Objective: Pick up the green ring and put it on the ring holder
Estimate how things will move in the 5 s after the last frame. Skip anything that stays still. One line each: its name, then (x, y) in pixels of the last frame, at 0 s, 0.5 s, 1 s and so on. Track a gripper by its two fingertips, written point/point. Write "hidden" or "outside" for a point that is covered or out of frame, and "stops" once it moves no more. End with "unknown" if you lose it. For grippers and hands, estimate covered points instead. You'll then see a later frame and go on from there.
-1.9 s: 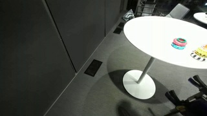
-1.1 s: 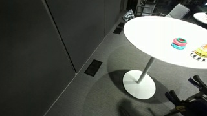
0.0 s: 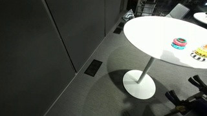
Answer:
gripper: outside outside/(204, 19) outside/(203, 22) outside/(203, 21) outside/(194, 20) (203, 22)/(188, 23) (198, 28)/(184, 28) (191, 35)/(179, 35) (190, 37)/(178, 37) (190, 39)/(177, 39) (189, 40)/(177, 39)

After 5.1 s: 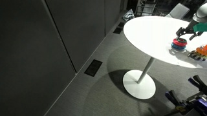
green ring: (181, 40) (182, 40) (182, 40) (182, 40) (182, 39) (185, 36) (189, 31) hidden hidden hidden hidden
gripper: (189, 40)/(177, 40) (189, 40)/(177, 39) (187, 40)/(177, 40) (186, 40)/(177, 39) (186, 39)/(177, 39) (186, 36)/(178, 36) (191, 31)/(182, 31) (201, 26)/(191, 26) outside/(202, 23) outside outside

